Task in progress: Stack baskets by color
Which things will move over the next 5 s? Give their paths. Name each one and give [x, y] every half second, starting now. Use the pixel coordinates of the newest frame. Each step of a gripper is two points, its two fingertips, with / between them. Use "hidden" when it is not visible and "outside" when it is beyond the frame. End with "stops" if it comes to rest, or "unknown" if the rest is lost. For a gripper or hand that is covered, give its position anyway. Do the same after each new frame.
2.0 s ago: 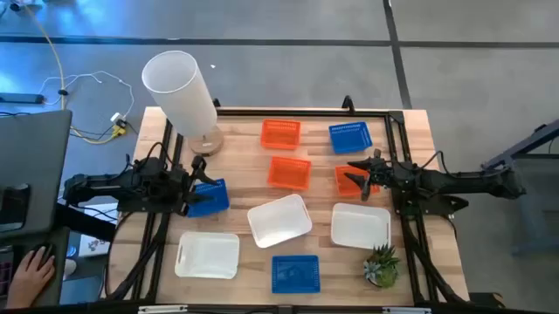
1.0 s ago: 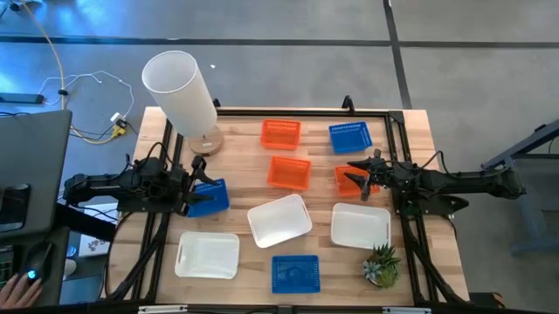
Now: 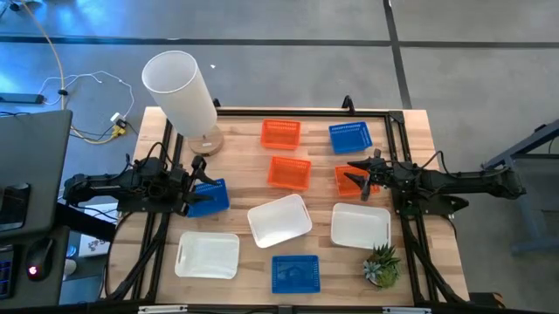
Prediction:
robot's right gripper: [344, 173]/[347, 164] [344, 173]/[347, 164] [344, 173]/[347, 164] [344, 173]/[347, 164] [344, 173]/[347, 164] [344, 172]/[347, 163] [344, 170]/[347, 161] [349, 163]/[350, 152] [335, 174]/[336, 164] [320, 207]/[319, 196] [310, 241]/[308, 229]

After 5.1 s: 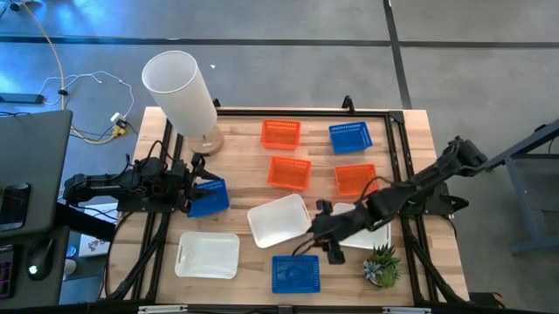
blue plastic basket: [295, 274] [295, 274] [295, 274] [295, 274] [298, 256] [301, 238] [304, 220] [320, 173] [336, 134] [347, 126] [344, 113]
robot's right gripper: [310, 246]/[307, 234] [307, 263]/[305, 252] [307, 264]/[306, 252] [309, 258]/[309, 252] [311, 259]/[311, 258] [312, 255]/[312, 255] [321, 202]/[321, 202] [338, 145]/[338, 145] [352, 121]/[352, 121] [361, 114]/[361, 114] [360, 103]/[360, 103]

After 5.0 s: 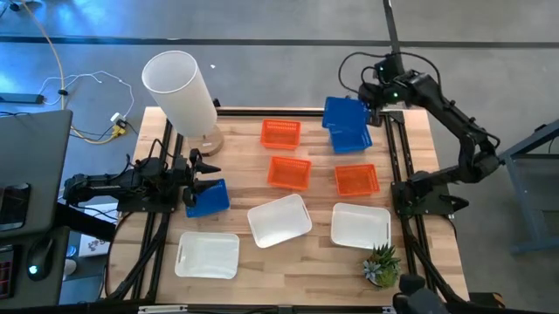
blue plastic basket: [345, 113] [328, 107] [337, 112] [349, 121] [350, 126] [349, 129] [348, 128] [348, 127] [348, 126] [348, 126] [345, 121]
robot's right gripper: [360, 104]/[360, 104] [342, 97]/[342, 97] [355, 98]/[355, 98] [361, 107]/[361, 107] [360, 112]/[360, 112] stops

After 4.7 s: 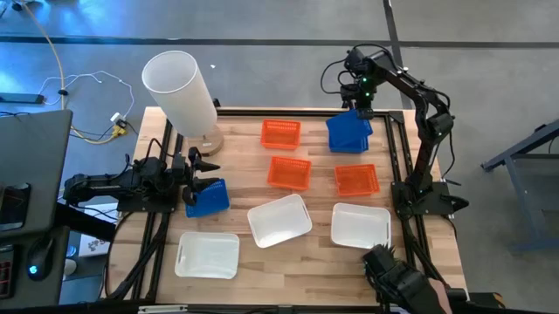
blue plastic basket: [348, 126] [341, 116] [334, 105] [331, 103] [335, 114] [336, 124] stops
robot's right gripper: [357, 112]/[357, 110] [357, 109]/[357, 109] [354, 101]/[354, 101] [346, 105]/[346, 105] [354, 115]/[354, 115] [356, 120]/[356, 120] [356, 123]/[356, 123] [355, 122]/[355, 122] [354, 124]/[357, 122] [351, 124]/[354, 121] [348, 122]/[351, 119]

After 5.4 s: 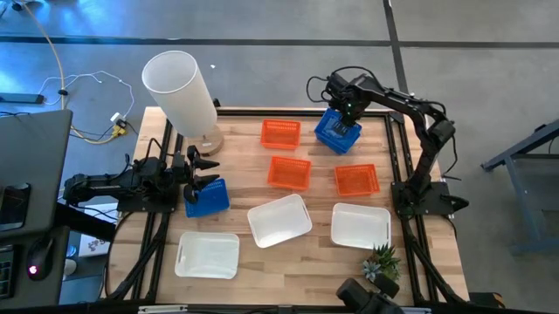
robot's left gripper: [219, 165]/[219, 175] [219, 165]/[219, 175] [219, 165]/[219, 175] [219, 165]/[219, 175] [219, 165]/[219, 175] [219, 165]/[219, 175] [219, 165]/[219, 175] [217, 162]/[218, 173] [216, 157]/[219, 167] [230, 153]/[232, 165] [250, 155]/[251, 167]
robot's right gripper: [348, 124]/[351, 121] [351, 123]/[351, 123] [345, 122]/[345, 122] [349, 124]/[349, 124] [348, 124]/[348, 124] [348, 128]/[348, 128] [348, 130]/[352, 128] [350, 123]/[354, 120] [334, 125]/[338, 122] [328, 135]/[331, 130] [326, 138]/[330, 133]

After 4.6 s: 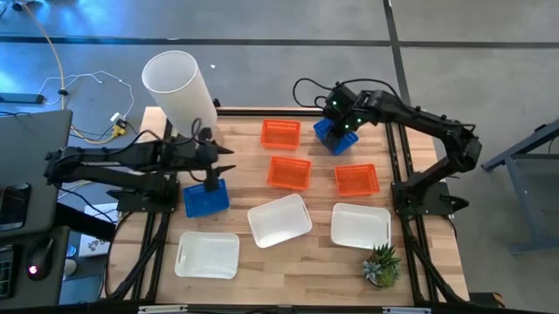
orange plastic basket: [289, 173] [289, 173] [289, 173] [289, 173] [289, 173] [288, 172] [287, 171] [286, 158] [281, 132] stops
robot's left gripper: [234, 153]/[236, 165] [254, 157]/[254, 169] [269, 164]/[269, 175] [273, 173]/[272, 184] [278, 176]/[277, 186] [277, 179]/[276, 189] [277, 183]/[277, 183] [277, 174]/[277, 175] [270, 147]/[270, 147] [270, 140]/[270, 140] [270, 137]/[270, 137]

